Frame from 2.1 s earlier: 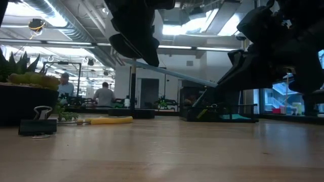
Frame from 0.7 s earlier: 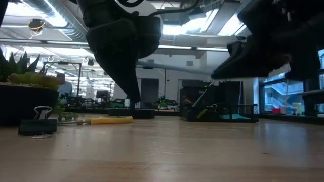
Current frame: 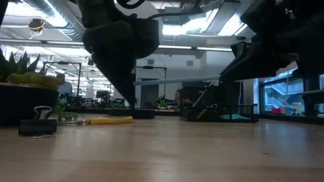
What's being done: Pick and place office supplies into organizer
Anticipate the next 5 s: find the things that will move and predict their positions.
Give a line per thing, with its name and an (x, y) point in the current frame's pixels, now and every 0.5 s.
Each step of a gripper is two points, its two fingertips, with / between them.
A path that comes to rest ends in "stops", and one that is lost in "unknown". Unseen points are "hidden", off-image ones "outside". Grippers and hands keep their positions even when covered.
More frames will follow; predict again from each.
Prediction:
light blue ruler: (176, 80) (177, 84) (195, 69) (209, 58) (209, 65) (208, 71) (206, 80) (202, 90) (200, 95) stops
robot's left gripper: (134, 103)/(134, 103) (107, 111)/(107, 111) (110, 109)/(110, 110) (116, 107)/(115, 107) (130, 102)/(129, 102) (137, 99)/(137, 99) (138, 98)/(139, 98) (138, 98)/(139, 98) (140, 97)/(141, 97) (140, 97)/(141, 97) (132, 101)/(132, 100)
robot's right gripper: (220, 79)/(218, 78) (220, 82)/(219, 81) (223, 68)/(222, 66) (236, 35)/(235, 34) (234, 34)/(232, 33) (228, 43)/(226, 42) (220, 63)/(218, 62) (216, 75)/(214, 74) (213, 78)/(212, 78) (217, 76)/(212, 75) (218, 43)/(213, 45)

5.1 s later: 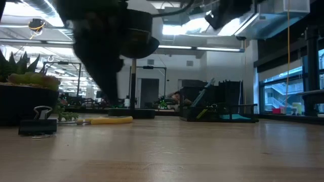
yellow-handled scissors: (94, 121) (94, 121) (94, 121) (94, 121) (94, 121) (94, 121) (94, 121) (94, 121) (95, 121) (98, 120) (105, 121)
robot's left gripper: (118, 105)/(117, 103) (58, 113)/(57, 113) (56, 108)/(54, 110) (69, 104)/(68, 106) (69, 104)/(68, 106) (81, 105)/(83, 107) (89, 109)/(92, 111) (84, 118)/(87, 121) (88, 117)/(94, 121) (92, 124)/(98, 128) (102, 128)/(103, 131)
robot's right gripper: (220, 27)/(213, 32) (205, 30)/(196, 36) (163, 57)/(160, 60) (142, 76)/(142, 77) (150, 88)/(151, 91) (150, 88)/(151, 91) (150, 88)/(151, 91) (152, 91)/(153, 94) (155, 94)/(155, 96) (171, 83)/(171, 85) (202, 88)/(199, 90)

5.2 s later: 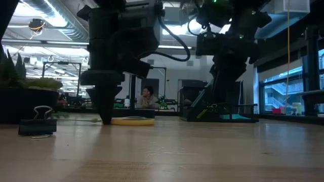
yellow-handled scissors: (108, 121) (126, 121) (140, 121) (149, 122) (152, 122) (152, 122) (153, 122) (153, 123) (155, 123) stops
robot's left gripper: (111, 126)/(110, 130) (127, 125)/(127, 129) (144, 123)/(145, 126) (150, 122)/(151, 126) (151, 126)/(152, 129) (152, 126)/(153, 129) (152, 126)/(154, 129) (152, 127)/(153, 129) (155, 127)/(157, 129) (159, 126)/(161, 128) (159, 128)/(161, 129)
robot's right gripper: (214, 98)/(212, 100) (207, 91)/(203, 91) (205, 99)/(200, 97) (212, 108)/(204, 102) (213, 120)/(204, 111) (202, 127)/(193, 116) (204, 128)/(195, 118) (208, 132)/(199, 122) (209, 133)/(200, 123) (206, 130)/(197, 119) (205, 129)/(196, 118)

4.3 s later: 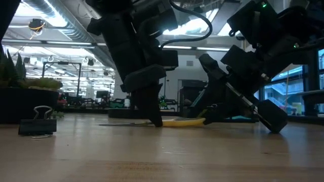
yellow-handled scissors: (156, 123) (157, 123) (157, 123) (157, 121) (157, 119) (156, 114) (154, 109) (155, 98) (162, 74) (177, 67) (204, 51)
robot's left gripper: (158, 126)/(161, 128) (159, 127)/(161, 129) (159, 128)/(162, 129) (161, 128)/(165, 128) (161, 127)/(164, 127) (165, 104)/(167, 102) (166, 102)/(169, 100) (160, 50)/(164, 48) (139, 66)/(142, 67) (133, 62)/(135, 61) (132, 61)/(134, 61)
robot's right gripper: (209, 133)/(199, 122) (206, 130)/(197, 119) (204, 128)/(196, 118) (203, 127)/(196, 117) (201, 124)/(197, 120) (196, 118)/(193, 113) (192, 112)/(190, 108) (193, 105)/(191, 102) (192, 73)/(191, 69) (201, 63)/(199, 60) (228, 42)/(226, 39)

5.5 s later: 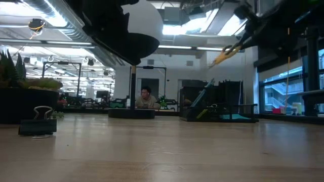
yellow-handled scissors: (219, 59) (216, 68) (212, 76) (209, 85) (207, 87) stops
robot's left gripper: (137, 64)/(140, 63) (138, 65)/(141, 64) (138, 64)/(141, 64) (138, 64)/(141, 64) (138, 64)/(141, 64) (138, 64)/(141, 64) (138, 65)/(141, 64) (132, 71)/(133, 69) (131, 65)/(127, 60) (134, 55)/(131, 45) (135, 56)/(133, 41)
robot's right gripper: (239, 47)/(237, 45) (238, 54)/(236, 53) (227, 60)/(225, 58) (224, 70)/(222, 69) (223, 71)/(220, 70) (225, 71)/(218, 67) (216, 54)/(213, 47) (212, 39)/(206, 39) (199, 49)/(194, 49) (196, 60)/(191, 59) (195, 61)/(191, 60)

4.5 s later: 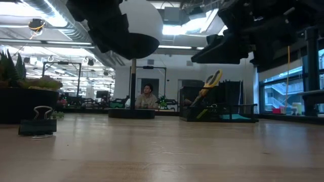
black binder clip: (38, 124) (38, 124) (38, 124) (38, 124) (38, 124) (38, 124) (38, 124) (38, 124) (43, 124) (48, 124) (54, 123)
silver paper clip: (42, 136) (42, 136) (42, 136) (42, 136) (42, 136) (42, 136) (42, 136) (42, 136) (47, 136) (53, 135) (59, 135)
robot's left gripper: (134, 55)/(131, 45) (135, 56)/(133, 41) (134, 57)/(131, 39) (129, 55)/(130, 35) (96, 46)/(98, 27) (48, 95)/(50, 92) (16, 116)/(11, 125) (26, 118)/(22, 125) (34, 119)/(32, 125) (44, 118)/(44, 124) (50, 117)/(52, 123)

